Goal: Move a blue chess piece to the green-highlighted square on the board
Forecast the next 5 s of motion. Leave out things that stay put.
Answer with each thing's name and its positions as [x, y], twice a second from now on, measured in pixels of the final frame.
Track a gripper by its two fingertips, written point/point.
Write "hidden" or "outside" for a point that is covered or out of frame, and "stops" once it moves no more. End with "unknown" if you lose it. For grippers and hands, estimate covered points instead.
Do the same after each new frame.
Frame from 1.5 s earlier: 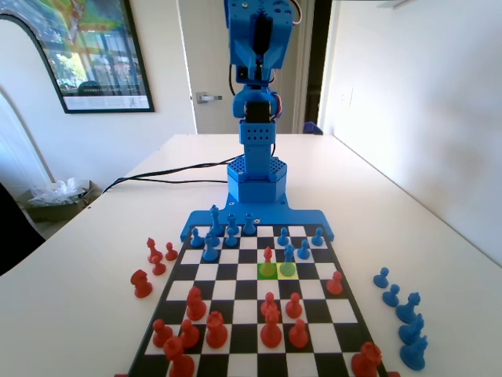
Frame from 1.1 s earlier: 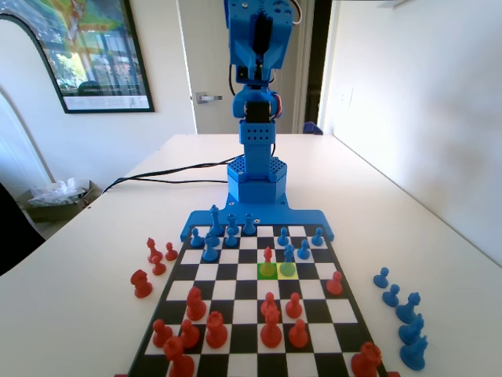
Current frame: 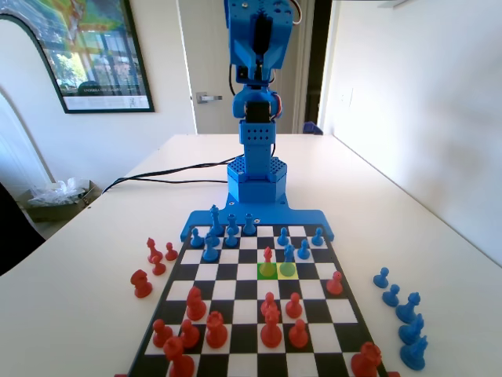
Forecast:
gripper: [254, 98]/[260, 98] [256, 96]/[256, 96] [262, 100]/[262, 100] [255, 171]/[255, 171] [259, 219]/[259, 219] [261, 239]/[265, 239] [259, 263]/[266, 262] [260, 268]/[268, 267] [262, 271]/[269, 270] [256, 273]/[263, 272] [258, 281]/[265, 280]

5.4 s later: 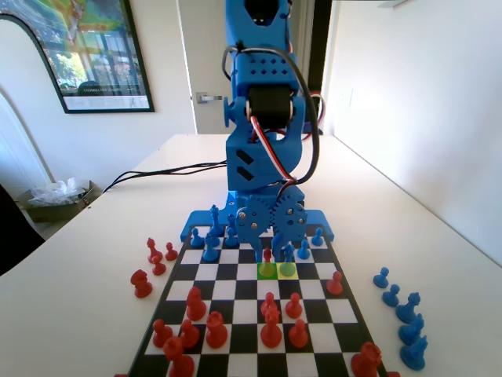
red chess bishop: [267, 263] [267, 263] [268, 263] [254, 233] [225, 216] [197, 213] [169, 210] [168, 234] [168, 234] [169, 238] [171, 240]
gripper: [261, 286]/[269, 286] [264, 284]/[271, 283] [262, 283]/[264, 283] [249, 247]/[252, 247] [202, 214]/[205, 215] [166, 202]/[168, 203] [163, 230]/[165, 231] [161, 243]/[162, 244] [161, 243]/[163, 244] [160, 248]/[162, 248] [160, 246]/[165, 249]

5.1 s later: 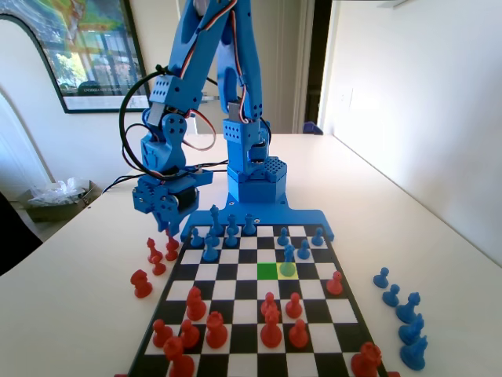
blue chess queen: [288, 262] [288, 262] [288, 262] [288, 262] [288, 262] [288, 262] [288, 262] [288, 262] [288, 262] [284, 264] [277, 260]
gripper: [165, 246]/[172, 248] [171, 242]/[177, 245] [166, 222]/[169, 223] [203, 249]/[206, 250] [259, 248]/[266, 248] [270, 237]/[278, 237] [279, 256]/[288, 256] [285, 267]/[295, 266] [279, 274]/[289, 272] [276, 281]/[284, 280] [271, 275]/[275, 275]

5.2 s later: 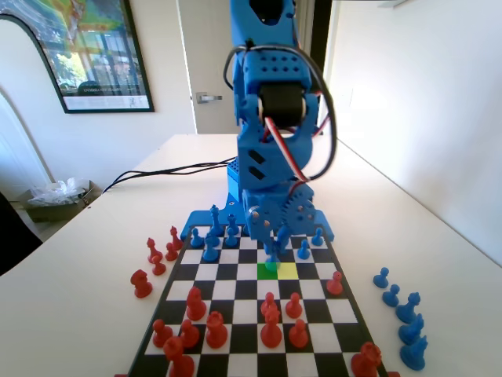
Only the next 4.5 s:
gripper: [258, 266]/[262, 266] [261, 274]/[265, 273] [261, 278]/[265, 277] [260, 280]/[272, 279] [269, 258]/[281, 256] [268, 193]/[268, 193] [266, 131]/[267, 131] [266, 117]/[266, 117] [256, 97]/[257, 97] [254, 96]/[255, 96]

